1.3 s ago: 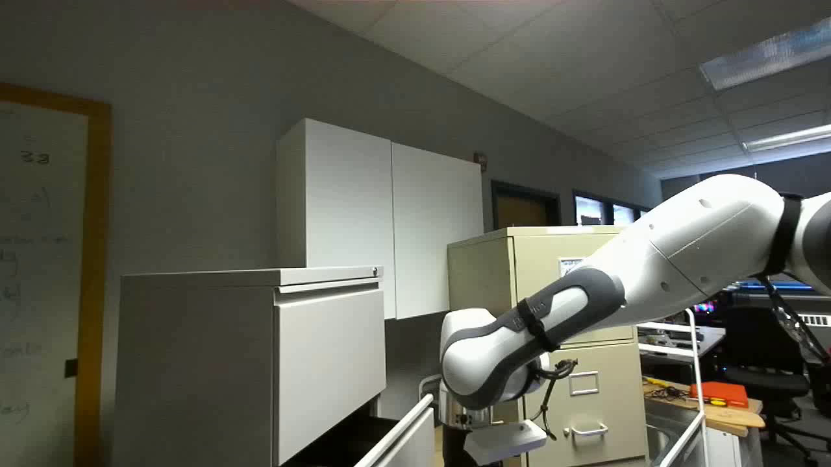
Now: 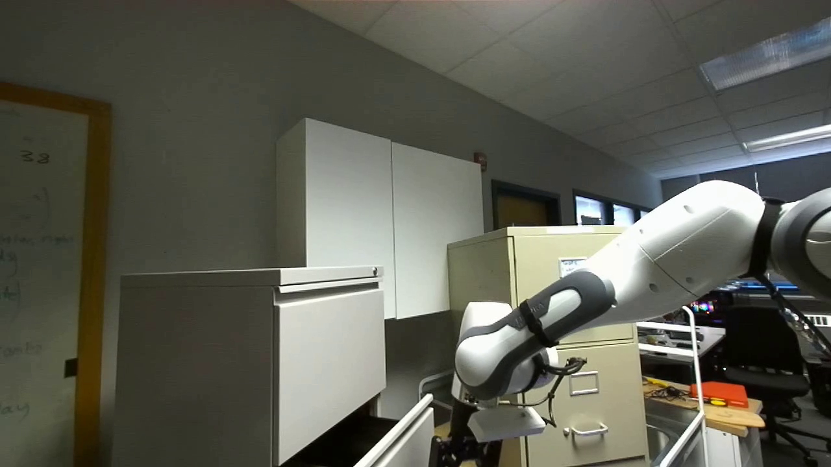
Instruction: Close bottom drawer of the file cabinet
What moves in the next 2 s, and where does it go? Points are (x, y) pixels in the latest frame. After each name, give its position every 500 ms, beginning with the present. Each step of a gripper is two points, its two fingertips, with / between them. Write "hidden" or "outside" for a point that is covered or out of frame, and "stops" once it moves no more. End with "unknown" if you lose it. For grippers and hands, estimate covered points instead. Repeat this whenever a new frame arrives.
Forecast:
gray file cabinet bottom drawer: (384, 444) (384, 444) (383, 444) (377, 443) (366, 441)
black robot gripper: (432, 463)/(439, 466) (436, 427)/(445, 439) (435, 410)/(443, 425) (423, 418)/(426, 428) (405, 420)/(409, 424)

